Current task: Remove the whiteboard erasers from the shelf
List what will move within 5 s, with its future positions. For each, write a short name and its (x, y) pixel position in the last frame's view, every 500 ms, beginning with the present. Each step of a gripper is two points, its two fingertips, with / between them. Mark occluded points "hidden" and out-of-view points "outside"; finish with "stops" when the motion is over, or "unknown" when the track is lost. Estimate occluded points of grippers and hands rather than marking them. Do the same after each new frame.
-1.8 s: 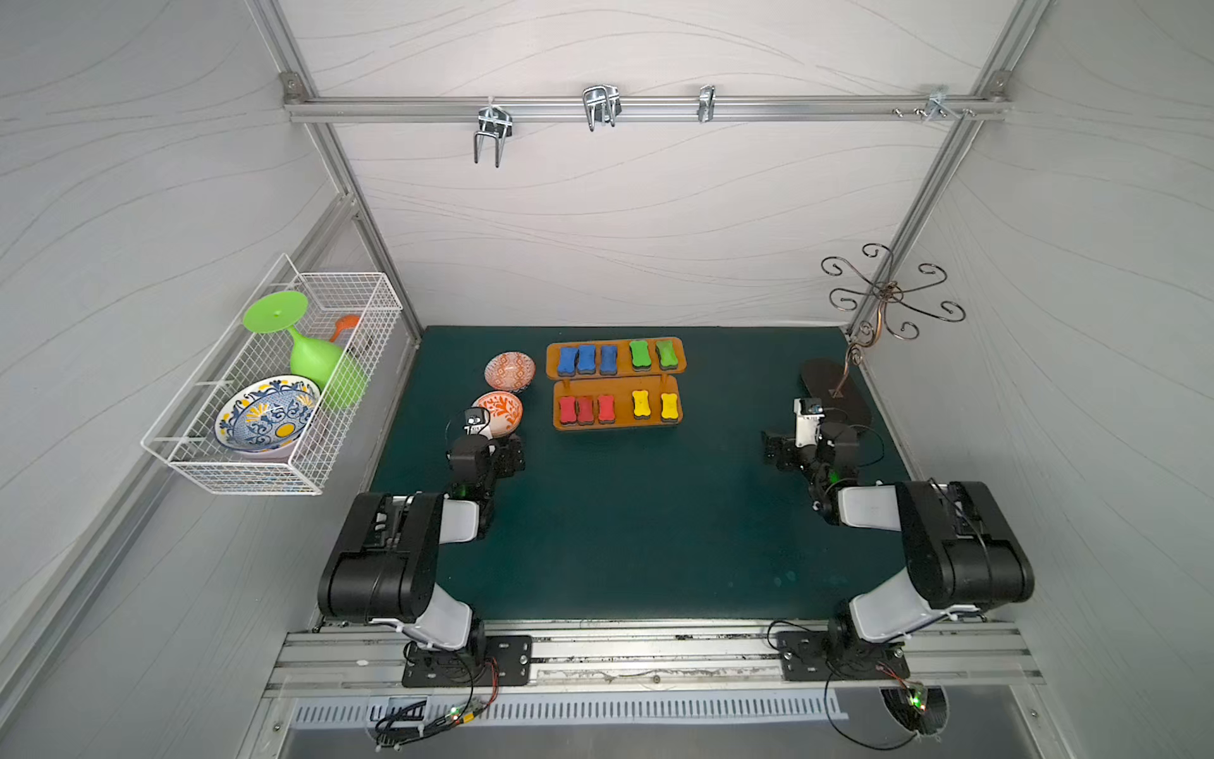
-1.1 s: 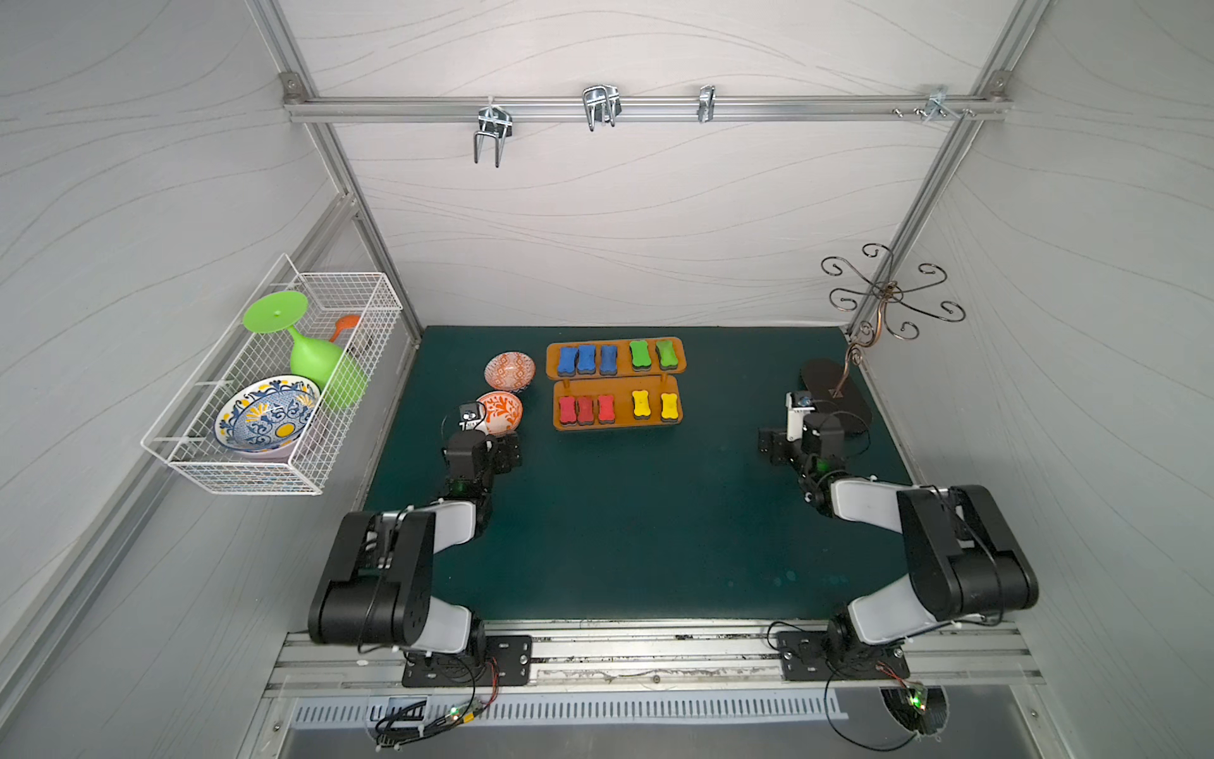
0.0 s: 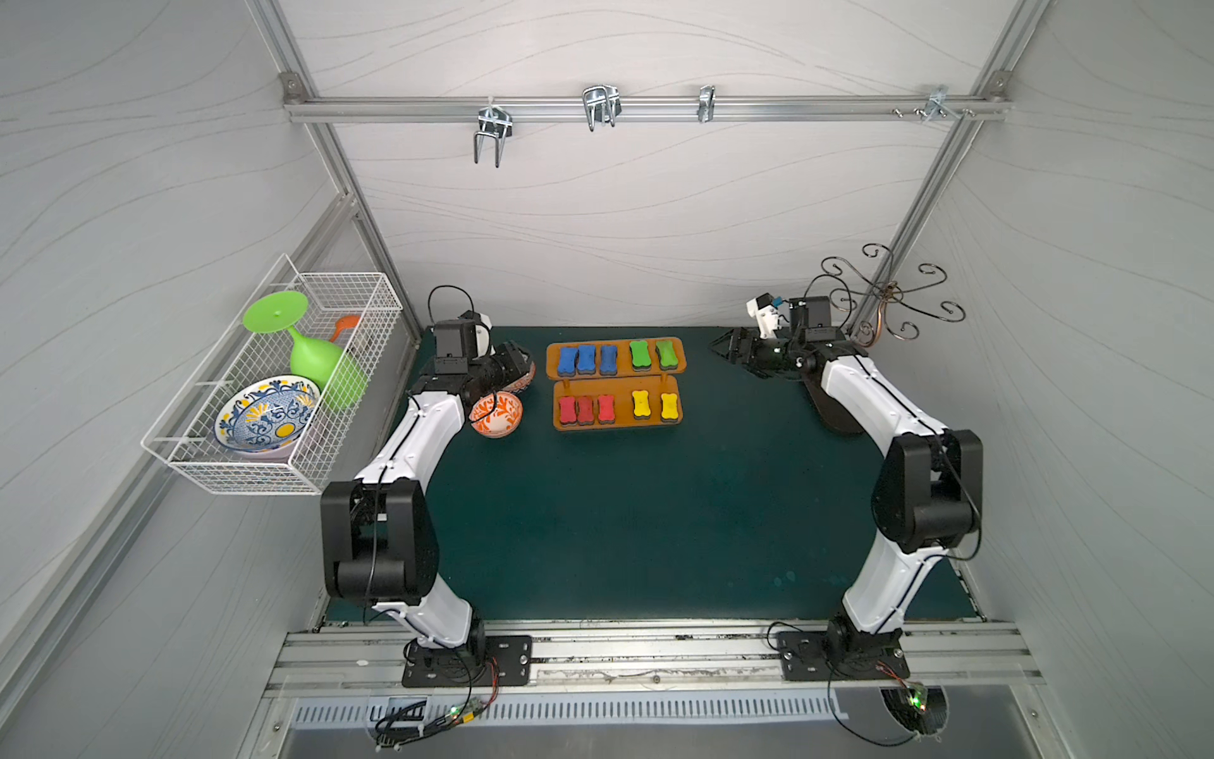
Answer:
left gripper: (529, 357)/(527, 372) (536, 357)/(533, 373) (543, 357)/(539, 374) (552, 364)/(548, 374) (551, 366)/(548, 371) (548, 366)/(546, 370) (555, 364)/(552, 370) (556, 358)/(553, 371) (552, 354)/(550, 373) (561, 358)/(557, 371) (565, 362)/(563, 368)
right gripper: (713, 342)/(715, 355) (700, 344)/(702, 358) (687, 347)/(689, 361) (679, 353)/(681, 361) (680, 354)/(681, 359) (684, 358)/(684, 362) (690, 366)/(690, 370) stops

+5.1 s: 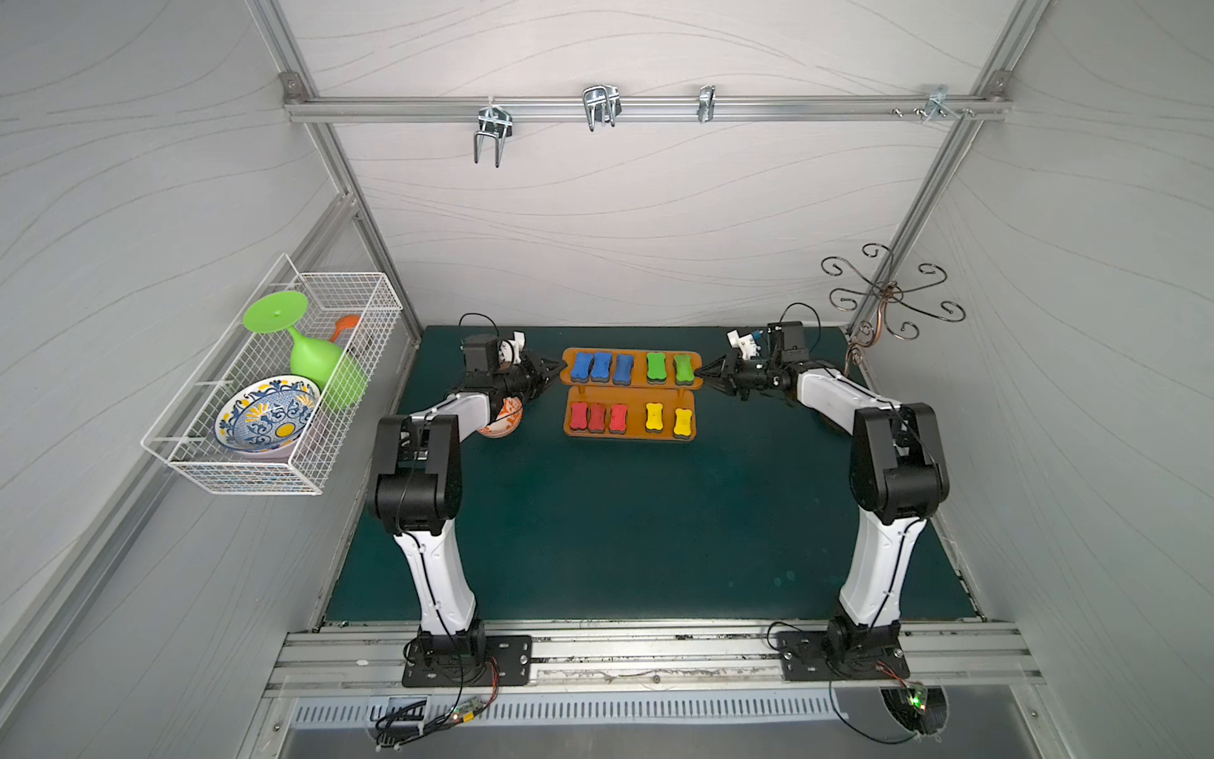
orange two-tier shelf: (632, 395) (630, 416) (631, 422) stops
green eraser: (683, 368) (683, 383) (685, 392) (687, 398) hidden hidden hidden hidden hidden hidden hidden
green eraser: (656, 364) (654, 383) (656, 392) stops
blue eraser: (624, 370) (622, 389) (623, 398) stops
blue eraser: (601, 368) (599, 389) (599, 398) stops
blue eraser: (582, 368) (579, 391) (579, 400) stops
red eraser: (579, 416) (579, 442) (577, 450) stops
red eraser: (598, 417) (598, 442) (598, 450) stops
red eraser: (618, 417) (618, 440) (618, 448) stops
yellow eraser: (654, 416) (656, 436) (656, 443) stops
yellow eraser: (683, 421) (685, 438) (686, 446) stops
left gripper: (565, 362)/(563, 368) (560, 389)/(558, 395) (546, 396)/(544, 409) (531, 410)/(531, 432) (526, 437)/(529, 465) (529, 441)/(531, 468) (533, 442)/(535, 469) (538, 442)/(539, 468) stops
right gripper: (696, 370)/(696, 374) (696, 383)/(696, 387) (709, 389)/(711, 398) (704, 392)/(711, 406) (676, 399)/(695, 413) (677, 405)/(697, 412) (693, 427)/(714, 431) (732, 501)/(753, 504) (738, 581)/(759, 579) (735, 592)/(756, 590) (719, 591)/(740, 588)

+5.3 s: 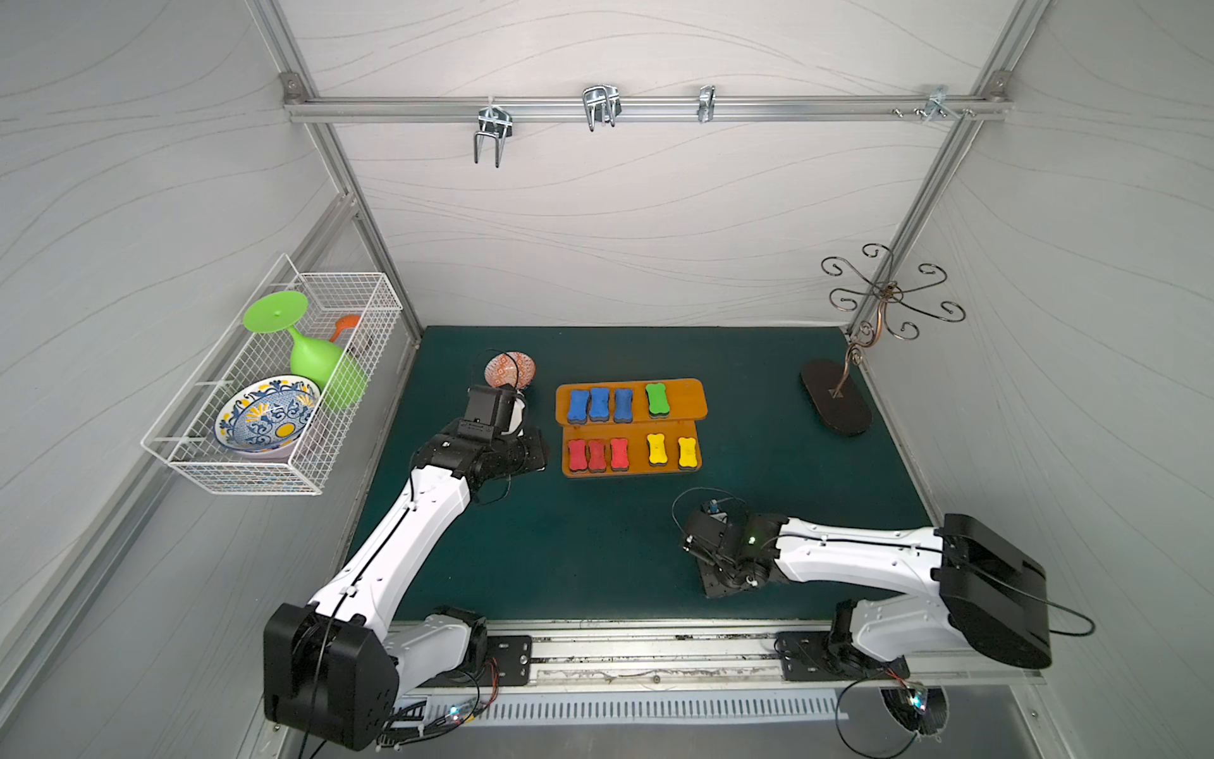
green eraser: (656, 398) (656, 398) (656, 398) (656, 398) hidden hidden hidden hidden hidden hidden (689, 577)
right gripper: (709, 590)/(730, 586) (708, 573)/(734, 572) (679, 483)/(702, 490) (651, 411)/(672, 423) (644, 406)/(666, 412) (646, 407)/(667, 409) (671, 445)/(692, 448) (703, 535)/(723, 536) (700, 583)/(721, 581) (685, 585)/(710, 583) (672, 567)/(699, 566)

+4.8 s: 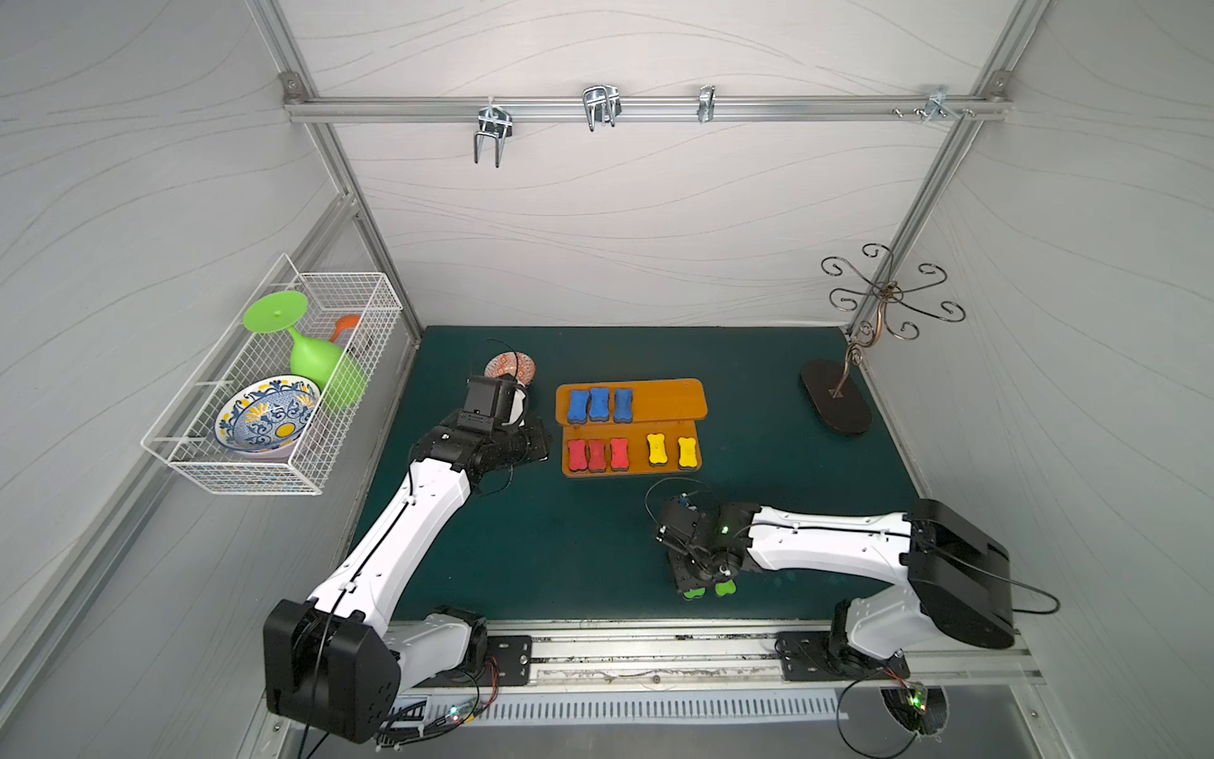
blue eraser: (624, 404) (624, 404) (624, 404) hidden hidden hidden hidden hidden hidden hidden (656, 573)
right gripper: (677, 586)/(706, 583) (662, 528)/(687, 533) (620, 442)/(639, 457) (613, 422)/(634, 433) (613, 417)/(634, 423) (614, 413)/(635, 415) (621, 414)/(642, 415) (640, 449)/(661, 450) (666, 554)/(687, 553) (657, 581)/(678, 578) (646, 578)/(674, 575)

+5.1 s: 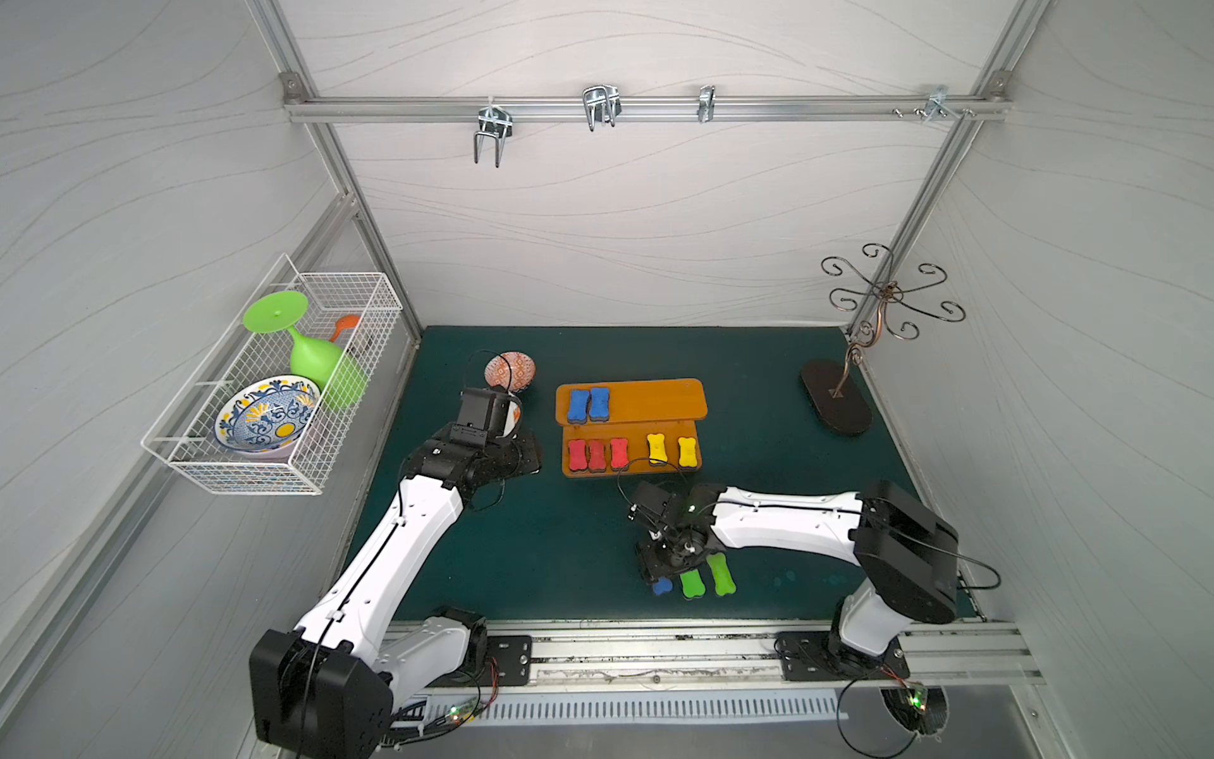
right gripper: (645, 577)/(673, 575) (634, 480)/(654, 491) (616, 435)/(636, 448) (602, 415)/(624, 425) (593, 409)/(615, 414) (601, 409)/(621, 411) (603, 405)/(623, 408) (596, 397)/(621, 402) (601, 410)/(623, 412) (609, 431)/(629, 432) (617, 499)/(637, 497)

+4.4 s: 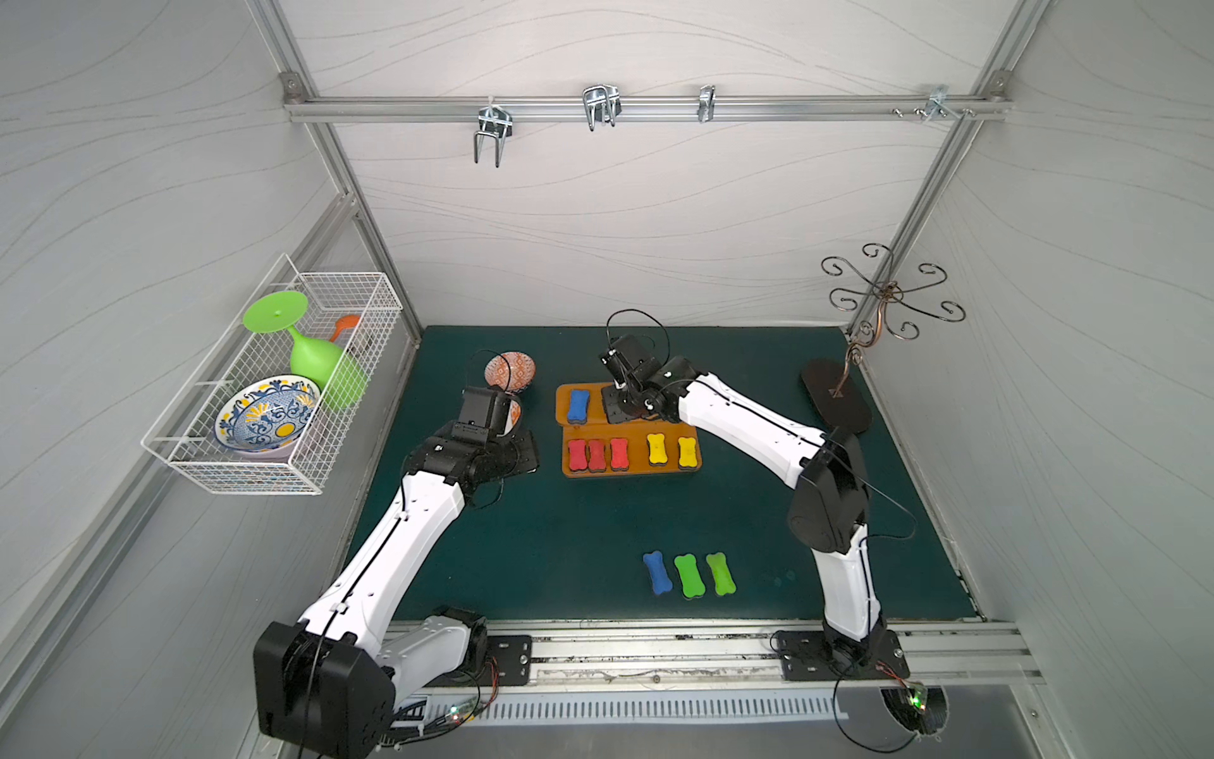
left gripper: (535, 444)/(537, 471) (530, 443)/(533, 470) (525, 442)/(529, 469) (524, 442)/(527, 469) (524, 442)/(527, 469) (525, 442)/(529, 469) (529, 442)/(531, 469) (553, 409)/(553, 437) (589, 388)/(584, 413) (594, 395)/(579, 409) (594, 406)/(567, 408)
right gripper: (607, 417)/(628, 419) (615, 486)/(635, 484) (623, 554)/(642, 549) (625, 578)/(645, 573) (621, 577)/(646, 572) (619, 580)/(644, 576) (620, 588)/(645, 582) (644, 518)/(664, 526) (663, 475)/(679, 491) (676, 456)/(690, 474) (688, 440)/(700, 459)

